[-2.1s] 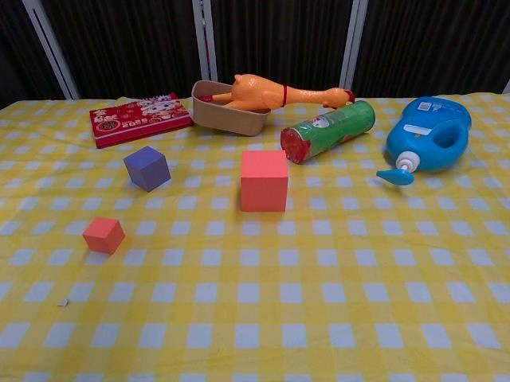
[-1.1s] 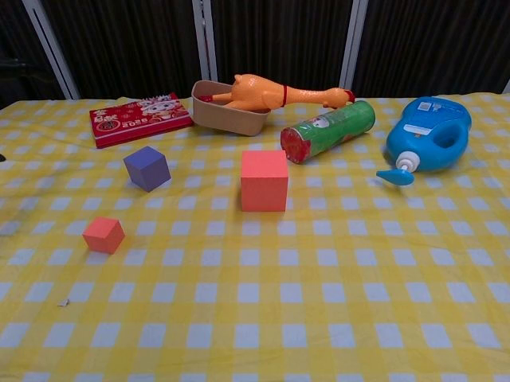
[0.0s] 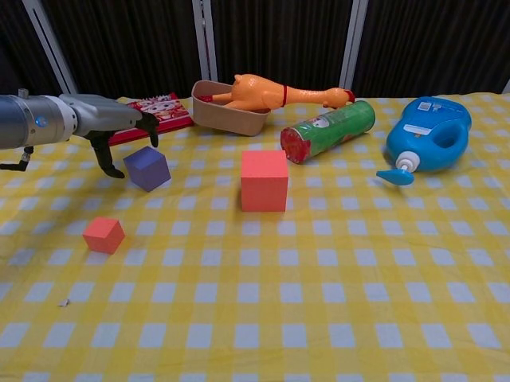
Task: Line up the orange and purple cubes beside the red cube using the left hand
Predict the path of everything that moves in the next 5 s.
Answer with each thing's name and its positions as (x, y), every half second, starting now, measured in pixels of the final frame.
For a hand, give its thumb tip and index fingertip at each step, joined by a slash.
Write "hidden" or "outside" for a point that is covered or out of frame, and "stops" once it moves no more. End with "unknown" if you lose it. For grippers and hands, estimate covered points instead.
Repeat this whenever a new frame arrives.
purple cube: (147, 169) (151, 168) (164, 157) (196, 174) (214, 180) (219, 183) (222, 184) (222, 184) (222, 184) (223, 184) (227, 186)
robot hand: (124, 176)/(155, 146) (137, 173)/(158, 149) (153, 164)/(164, 137) (187, 181)/(194, 153) (205, 187)/(211, 159) (211, 191)/(217, 161) (201, 188)/(211, 154) (182, 187)/(198, 159) (182, 196)/(200, 177) (187, 204)/(205, 184) (187, 205)/(206, 185)

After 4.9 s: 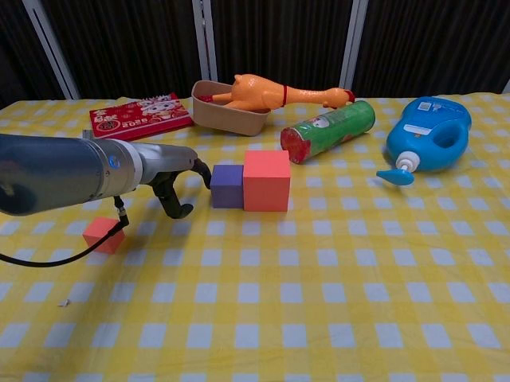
small orange cube: (104, 235) (104, 235) (104, 235) (104, 235) (105, 233) (113, 209) (149, 181) (171, 179) (187, 184) (195, 188) (198, 189)
robot hand: (191, 207)/(210, 188) (162, 203)/(183, 178) (108, 225)/(135, 185) (78, 239)/(104, 201) (91, 239)/(108, 213) (104, 215)/(116, 193) (142, 186)/(148, 166) (166, 184)/(171, 164) (181, 188)/(186, 169) (191, 191)/(197, 172) (188, 192)/(196, 169)

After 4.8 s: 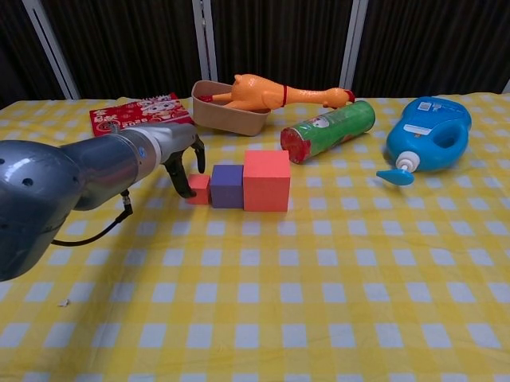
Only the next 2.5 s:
robot hand: (195, 193)/(202, 172) (177, 190)/(188, 164) (155, 200)/(171, 184) (168, 205)/(183, 189) (171, 206)/(185, 190) (177, 208)/(191, 191)

